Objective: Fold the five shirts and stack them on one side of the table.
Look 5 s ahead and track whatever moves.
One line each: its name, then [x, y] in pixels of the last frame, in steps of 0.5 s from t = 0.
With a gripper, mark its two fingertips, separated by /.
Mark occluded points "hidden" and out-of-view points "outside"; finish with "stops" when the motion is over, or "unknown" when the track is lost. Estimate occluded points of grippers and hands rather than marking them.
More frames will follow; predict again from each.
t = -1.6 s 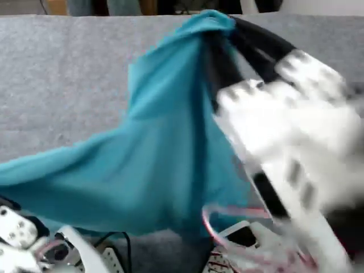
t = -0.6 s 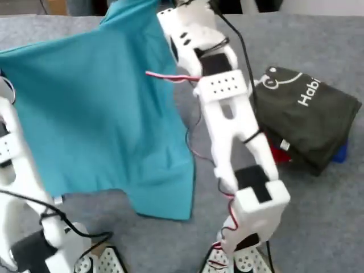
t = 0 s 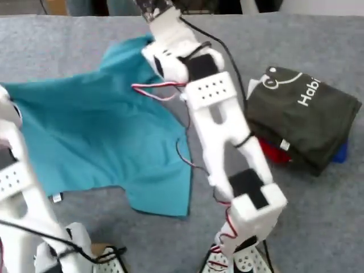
teal T-shirt: [98, 130] [100, 139] [103, 148] [105, 158] stops
left gripper: [1, 86]/[6, 91] [13, 120]/[18, 123] [24, 154]/[30, 155] [35, 188]/[42, 188] [26, 178]/[35, 178] [16, 168]/[28, 169] [7, 158]/[20, 159] [5, 135]/[17, 134] [10, 140]/[21, 138] stops
right gripper: [151, 43]/[158, 40] [160, 95]/[166, 91] [168, 147]/[174, 142] [176, 198]/[182, 193] [173, 193]/[180, 186] [170, 187]/[179, 179] [167, 181]/[177, 171] [146, 156]/[160, 146] [145, 172]/[158, 162] [150, 186]/[162, 176] [161, 187]/[174, 177]

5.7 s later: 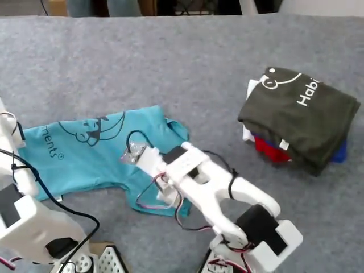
left gripper: [13, 138]/[21, 136] [15, 136]/[20, 135] [14, 137]/[18, 136] [8, 131]/[12, 129] [7, 128]/[14, 125] [15, 141]/[25, 140] [15, 153]/[24, 152] [22, 169]/[33, 168] [1, 176]/[10, 175] [1, 175]/[9, 173] [1, 175]/[8, 172]
right gripper: [173, 202]/[183, 195] [166, 127]/[180, 118] [164, 117]/[172, 113] [165, 108]/[175, 103] [160, 115]/[174, 108] [167, 136]/[179, 128] [165, 158]/[177, 150] [155, 200]/[168, 190] [156, 213]/[167, 201] [155, 210]/[160, 205] [152, 202]/[158, 197]

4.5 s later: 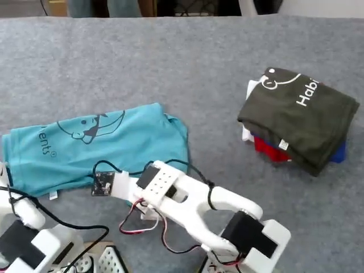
teal T-shirt: [102, 153] [101, 153] [95, 150] [94, 148] [94, 148] [94, 148] [94, 148] [93, 148] [91, 148] [89, 149] [97, 148]
left gripper: [1, 175]/[9, 173] [1, 175]/[8, 172] [0, 170]/[3, 166] [0, 168]/[4, 164] [0, 168]/[4, 164] [0, 166]/[4, 163] [1, 159]/[8, 160] [4, 157]/[22, 162] [4, 146]/[10, 147] [1, 137]/[4, 138] [41, 128]/[45, 127]
right gripper: [155, 210]/[160, 205] [152, 202]/[158, 197] [153, 165]/[158, 160] [140, 145]/[145, 140] [140, 126]/[149, 119] [140, 136]/[153, 127] [144, 147]/[155, 136] [136, 135]/[149, 125] [134, 126]/[148, 116] [168, 108]/[182, 99] [195, 100]/[209, 92]

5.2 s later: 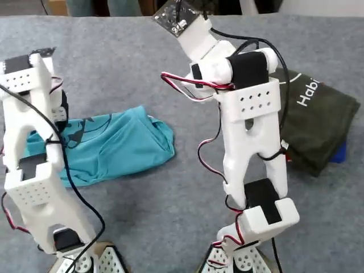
teal T-shirt: [101, 147] [97, 148] [93, 148] [85, 149] [76, 149] [77, 149] [92, 147] [104, 146] stops
left gripper: [61, 124]/[66, 123] [42, 136]/[49, 135] [24, 147]/[32, 148] [13, 153]/[21, 153] [5, 156]/[11, 157] [19, 154]/[24, 154] [68, 142]/[73, 141] [111, 135]/[116, 133] [104, 137]/[112, 134] [10, 105]/[30, 100] outside
right gripper: [204, 98]/[218, 91] [193, 102]/[207, 94] [181, 106]/[196, 98] [179, 107]/[193, 98] [178, 107]/[192, 98] [182, 105]/[197, 97] [195, 101]/[209, 94] [205, 98]/[220, 91] [199, 100]/[213, 92] [148, 109]/[163, 99] [89, 130]/[103, 118]

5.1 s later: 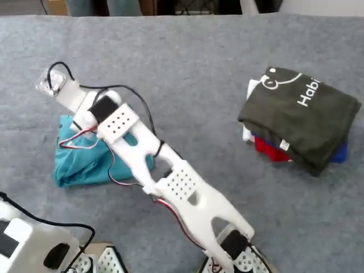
right gripper: [90, 131]/[104, 119] [101, 141]/[111, 131] [125, 166]/[134, 156] [117, 152]/[127, 142] [109, 138]/[120, 127] [97, 134]/[110, 122] [101, 141]/[111, 131] [122, 160]/[131, 151] [114, 148]/[126, 137] [114, 146]/[125, 136] [131, 162]/[139, 154]

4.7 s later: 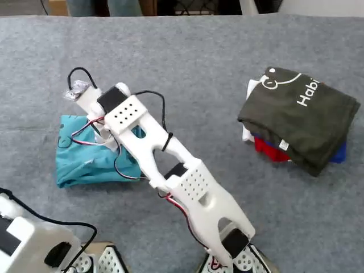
teal T-shirt: [102, 150] [102, 150] [102, 150] [102, 149] [102, 149] [102, 149] [102, 149] [102, 149] [102, 149] [102, 149] [108, 145]
right gripper: [117, 148]/[127, 139] [140, 171]/[147, 164] [137, 160]/[147, 153] [118, 135]/[130, 127] [114, 130]/[125, 121] [105, 128]/[120, 117] [109, 137]/[123, 126] [111, 135]/[124, 125] [114, 138]/[122, 130] [115, 136]/[121, 132] [129, 124]/[134, 120]

